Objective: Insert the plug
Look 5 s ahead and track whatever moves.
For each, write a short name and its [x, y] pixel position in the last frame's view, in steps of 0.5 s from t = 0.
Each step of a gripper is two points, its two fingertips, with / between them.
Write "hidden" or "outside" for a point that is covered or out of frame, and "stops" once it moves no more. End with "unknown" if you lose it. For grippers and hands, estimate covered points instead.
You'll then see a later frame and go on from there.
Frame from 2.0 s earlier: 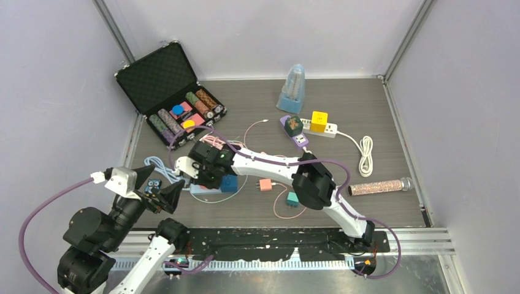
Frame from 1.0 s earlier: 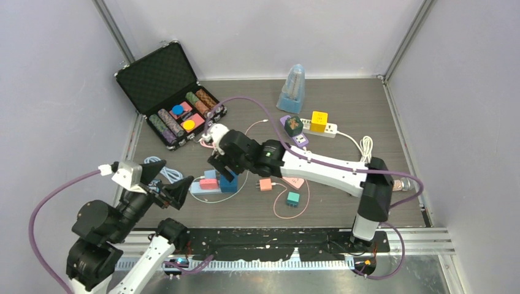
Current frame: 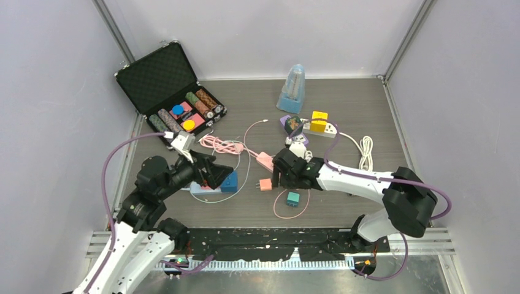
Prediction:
orange charger plug: [265, 184] [258, 183] [255, 181] [254, 180] [259, 179] [263, 175] [267, 171] [270, 171] [269, 174] [266, 179] [266, 182]
robot's left gripper: [216, 158]/[233, 167] [242, 174]/[253, 181] [243, 167]/[256, 175] [246, 163]/[257, 176] [256, 167]/[262, 182] [265, 165]/[268, 178] [269, 168]/[270, 181] [272, 173]/[272, 176] [268, 177]/[269, 182] [267, 182]/[267, 187] [267, 183]/[267, 188]
robot's right gripper: [275, 182]/[292, 183] [279, 184]/[279, 184] [273, 171]/[274, 171] [267, 170]/[267, 170] [270, 169]/[271, 168] [274, 164]/[275, 163] [278, 159]/[278, 159] [282, 157]/[283, 156] [278, 174]/[293, 154] [266, 181]/[272, 169] [267, 184]/[269, 176]

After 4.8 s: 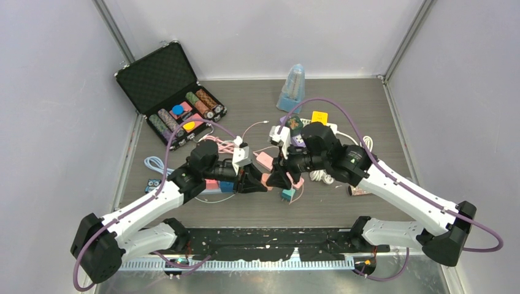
orange charger plug: [266, 181] [266, 183] hidden hidden hidden hidden hidden hidden [267, 166] stops
robot's left gripper: [267, 183]/[267, 188] [267, 182]/[267, 190] [242, 153]/[256, 172] [234, 150]/[250, 169] [233, 150]/[249, 169] [233, 150]/[249, 169] [233, 150]/[249, 169] [234, 150]/[250, 169] [231, 150]/[247, 169] [226, 149]/[244, 167] [234, 151]/[250, 166]
robot's right gripper: [267, 183]/[271, 172] [268, 183]/[270, 177] [278, 170]/[282, 164] [272, 168]/[277, 163] [271, 162]/[275, 157] [271, 164]/[275, 160] [269, 165]/[274, 161] [268, 166]/[273, 162] [259, 164]/[276, 153] [259, 167]/[275, 156] [272, 152]/[289, 146]

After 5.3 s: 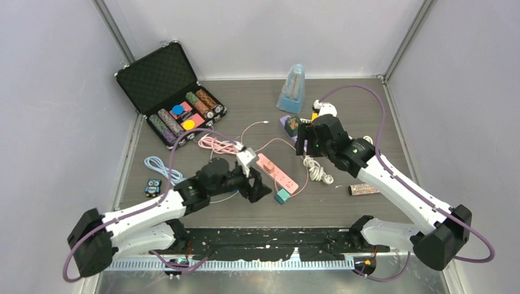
teal charger plug: [282, 197] [282, 197] hidden hidden hidden [254, 184] [256, 183] [257, 183] [273, 173] [289, 170] [292, 176]
robot's left gripper: [260, 174]/[271, 188] [274, 195]/[283, 208] [278, 191]/[287, 202] [280, 193]/[286, 198] [262, 195]/[268, 201] [251, 183]/[257, 190] [253, 178]/[258, 187] [255, 180]/[259, 189] [245, 164]/[262, 190] [219, 153]/[243, 172] [204, 151]/[230, 167]
robot's right gripper: [296, 146]/[315, 145] [304, 151]/[324, 151] [308, 151]/[328, 151] [307, 153]/[327, 154] [292, 158]/[309, 156] [269, 175]/[280, 165] [259, 183]/[267, 175] [256, 179]/[258, 178] [267, 172]/[271, 170] [290, 164]/[296, 160] [290, 173]/[294, 169]

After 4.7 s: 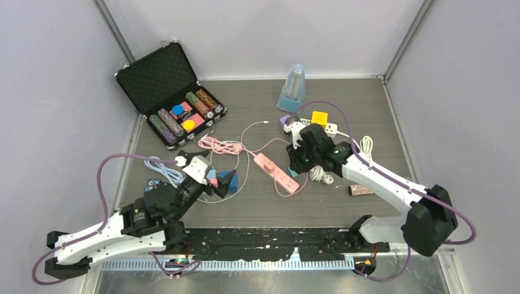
teal charger plug: [293, 171] [291, 178] [292, 180] [292, 181] [291, 182] [290, 183] [289, 184] [287, 183] hidden hidden hidden
robot's left gripper: [211, 151]/[236, 169] [203, 151]/[229, 167] [203, 151]/[229, 167] [204, 152]/[230, 168] [204, 152]/[230, 168] [203, 152]/[229, 168] [205, 152]/[230, 168] [203, 150]/[230, 165] [202, 150]/[228, 165] [198, 150]/[224, 164] [198, 150]/[225, 164]
robot's right gripper: [292, 167]/[297, 164] [288, 175]/[293, 171] [289, 177]/[294, 173] [288, 178]/[292, 174] [285, 179]/[290, 174] [284, 180]/[289, 176] [283, 181]/[289, 177] [280, 179]/[288, 175] [280, 184]/[296, 177] [282, 186]/[293, 180] [286, 187]/[293, 183]

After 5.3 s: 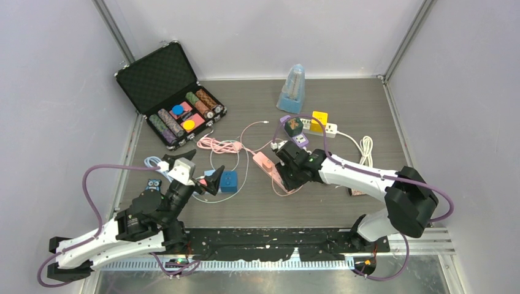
robot's left gripper: [197, 150]/[224, 164] [198, 151]/[225, 165] [198, 152]/[225, 166] [196, 156]/[223, 168] [182, 148]/[210, 149] [168, 120]/[193, 115] [158, 112]/[174, 96] [159, 108]/[174, 92] [195, 141]/[216, 133] [202, 173]/[217, 170] [204, 180]/[216, 177]
robot's right gripper: [287, 189]/[293, 186] [287, 191]/[293, 187] [278, 189]/[299, 178] [297, 153]/[322, 148] [316, 123]/[341, 125] [336, 91]/[361, 100] [366, 92]/[386, 108] [367, 91]/[387, 107] [359, 95]/[379, 110] [351, 109]/[369, 123] [347, 110]/[365, 124]

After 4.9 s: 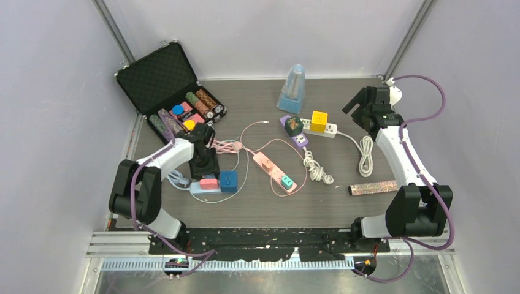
light blue charger plug: [210, 175] [208, 165] hidden [202, 110] [204, 108] [213, 76] [236, 72] [258, 95] hidden [264, 106] [267, 94]
light blue power strip: [213, 188] [214, 185] [214, 179] [216, 172] stops
pink square adapter: [209, 184] [209, 181] [210, 172] [213, 161] stops
dark blue cube adapter: [228, 181] [228, 180] [228, 177] [232, 162] stops
robot's left gripper: [203, 179]/[216, 176] [206, 167]/[214, 165] [206, 140]/[214, 140] [195, 116]/[205, 117] [200, 121]/[209, 123] [209, 80]/[218, 86] [231, 71]/[238, 77] [258, 97]/[262, 106] [262, 104]/[264, 113] [263, 104]/[266, 120] [244, 100]/[261, 126]
robot's right gripper: [348, 110]/[365, 124] [343, 110]/[360, 124] [314, 98]/[332, 106] [289, 99]/[307, 99] [285, 103]/[303, 102] [278, 109]/[295, 106] [277, 103]/[294, 100] [267, 115]/[280, 107] [267, 115]/[276, 107] [265, 111]/[269, 109] [266, 96]/[270, 94]

